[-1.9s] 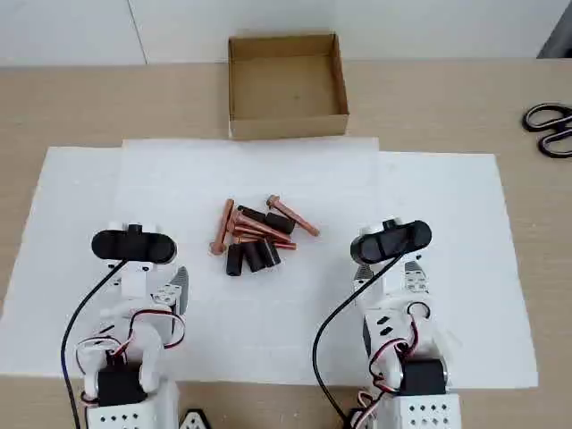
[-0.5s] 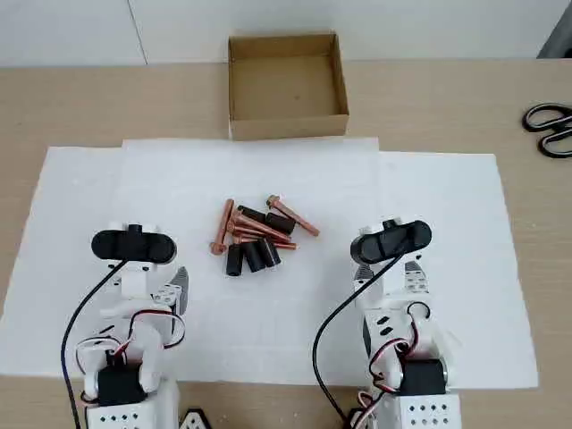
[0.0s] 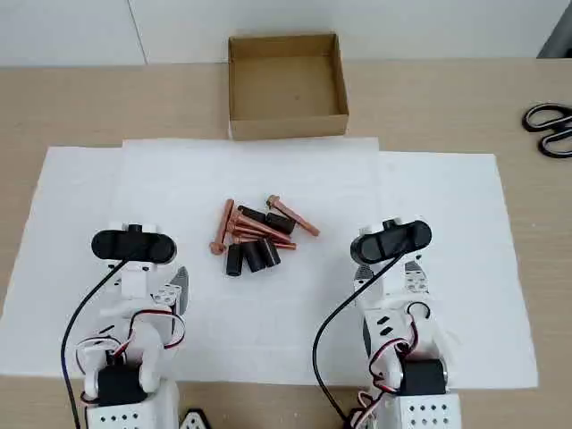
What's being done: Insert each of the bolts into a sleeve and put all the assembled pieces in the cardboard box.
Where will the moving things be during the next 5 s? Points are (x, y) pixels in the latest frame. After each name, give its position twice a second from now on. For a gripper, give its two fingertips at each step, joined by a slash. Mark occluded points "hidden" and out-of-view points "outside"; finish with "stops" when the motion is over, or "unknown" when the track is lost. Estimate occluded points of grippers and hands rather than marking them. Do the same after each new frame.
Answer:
left gripper: (122, 263)/(183, 266) (127, 262)/(188, 267) (126, 259)/(187, 263) (112, 260)/(173, 262) (97, 257)/(160, 257) (94, 244)/(154, 243) (97, 234)/(153, 234) stops
right gripper: (365, 262)/(410, 257) (365, 262)/(410, 257) (365, 262)/(410, 257) (369, 262)/(416, 255) (391, 259)/(443, 253) (407, 261)/(462, 255) (410, 259)/(467, 251) (421, 240)/(480, 231) (391, 255)/(442, 243) (358, 258)/(402, 236) (343, 231)/(385, 212)

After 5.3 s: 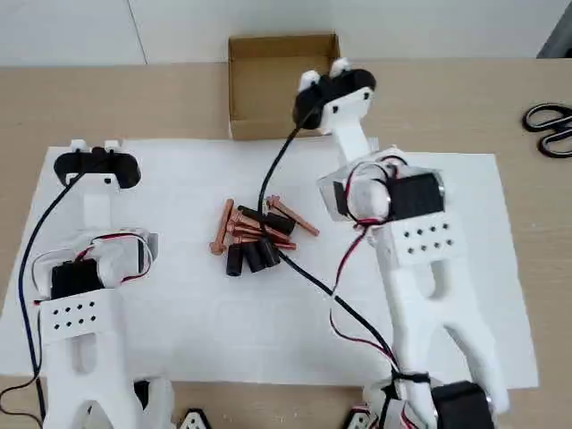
black sleeve: (269, 252) (269, 252) (269, 252) (269, 252) (269, 253) (268, 254) (267, 255) (282, 246) (331, 243) (357, 241) (357, 237)
black sleeve: (234, 260) (234, 260) (234, 260) (234, 260) (231, 260) (224, 260) (218, 260) stops
left gripper: (98, 236)/(154, 236) (100, 238)/(156, 240) (100, 238)/(156, 240) (100, 238)/(156, 240) (100, 238)/(156, 240) (100, 238)/(156, 241) (100, 239)/(156, 241) (100, 239)/(156, 241) (101, 241)/(157, 244) (103, 245)/(158, 248) (104, 248)/(158, 251)
right gripper: (334, 213)/(376, 197) (302, 225)/(338, 209) (284, 235)/(318, 219) (266, 245)/(299, 229) (255, 253)/(285, 238) (255, 257)/(281, 246) (255, 260)/(277, 252) (271, 250)/(291, 243) (320, 246)/(342, 240) (344, 243)/(369, 239) (343, 239)/(369, 234)

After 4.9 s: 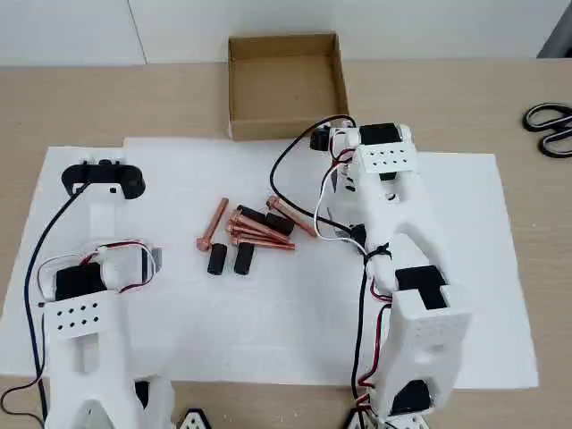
black sleeve: (357, 237) (356, 236) (356, 235) (358, 234) (355, 232) (346, 231) (342, 230) (343, 229) (342, 225) (343, 206) (362, 198)
left gripper: (104, 248)/(158, 251) (104, 248)/(158, 251) (104, 248)/(158, 251) (104, 248)/(158, 251) (104, 248)/(158, 251) (104, 248)/(158, 251) (104, 248)/(158, 251) (104, 248)/(158, 251) (104, 247)/(158, 250) (114, 238)/(167, 242) (154, 213)/(202, 223)
right gripper: (343, 239)/(369, 234) (341, 238)/(369, 234) (341, 238)/(371, 233) (344, 236)/(376, 232) (343, 225)/(374, 222) (335, 226)/(364, 222) (330, 227)/(358, 222) (332, 228)/(356, 223) (331, 224)/(353, 220) (332, 205)/(353, 202) (352, 197)/(373, 194)

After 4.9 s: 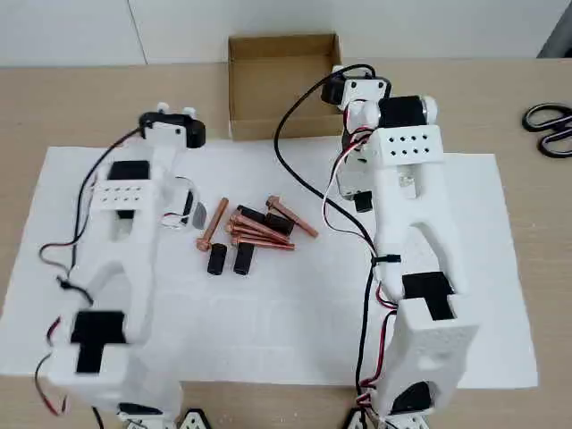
copper bolt: (212, 225) (215, 226) (214, 226) (213, 225) (213, 225) (213, 225) (205, 217) (173, 188) (164, 196) (183, 211) (184, 214)
left gripper: (152, 214)/(200, 223) (160, 213)/(207, 223) (162, 213)/(209, 223) (169, 215)/(214, 225) (181, 217)/(222, 229) (193, 221)/(221, 229) (197, 217)/(214, 221) (164, 187)/(177, 193) (151, 189)/(151, 205) (171, 200)/(170, 215) (171, 182)/(172, 203)

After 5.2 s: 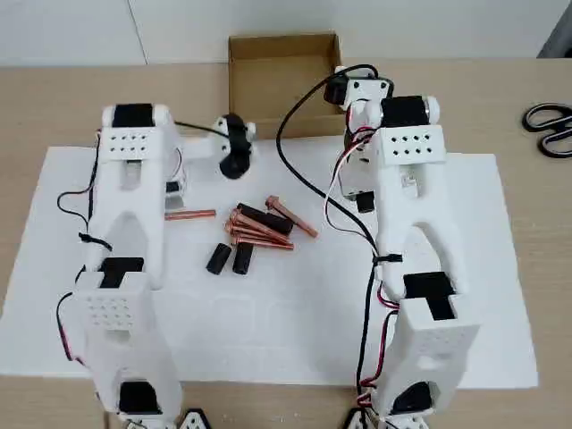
left gripper: (171, 174)/(173, 198) (147, 163)/(178, 171) (146, 215)/(168, 197) (156, 224)/(176, 203) (170, 225)/(189, 205) (171, 226)/(189, 208) (174, 226)/(189, 210) (181, 220)/(193, 208) (180, 214)/(193, 210) (173, 212)/(189, 216) (176, 210)/(193, 215)

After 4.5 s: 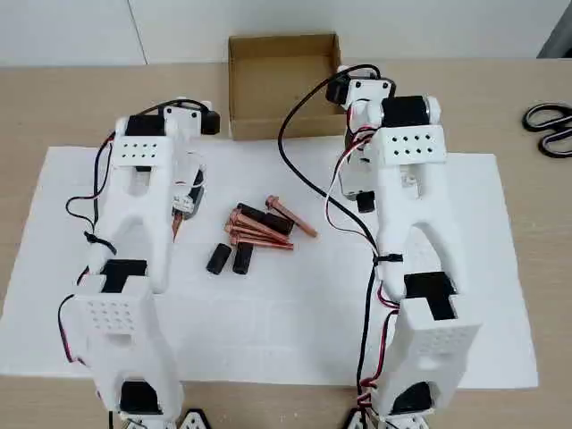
copper bolt: (177, 223) (180, 224) (183, 225) (185, 223) (186, 219) (187, 214) (169, 197) (144, 188) (124, 176) (137, 162) (171, 155)
black sleeve: (365, 198) (365, 198) (365, 198) (365, 198) (365, 198) (365, 198) (369, 184) (387, 182) hidden hidden hidden
left gripper: (173, 212)/(189, 216) (176, 210)/(193, 215) (180, 209)/(196, 214) (182, 207)/(199, 212) (183, 205)/(199, 209) (183, 202)/(199, 207) (163, 181)/(181, 185) (138, 167)/(157, 170) (116, 156)/(139, 160) (127, 146)/(154, 148) (160, 141)/(189, 141)
right gripper: (354, 197)/(375, 194) (354, 197)/(375, 194) (354, 197)/(375, 194) (354, 197)/(375, 194) (354, 197)/(375, 194) (354, 197)/(375, 194) (357, 183)/(381, 181) (370, 181)/(402, 176) (379, 194)/(416, 186) (361, 209)/(396, 200) (330, 226)/(360, 217)

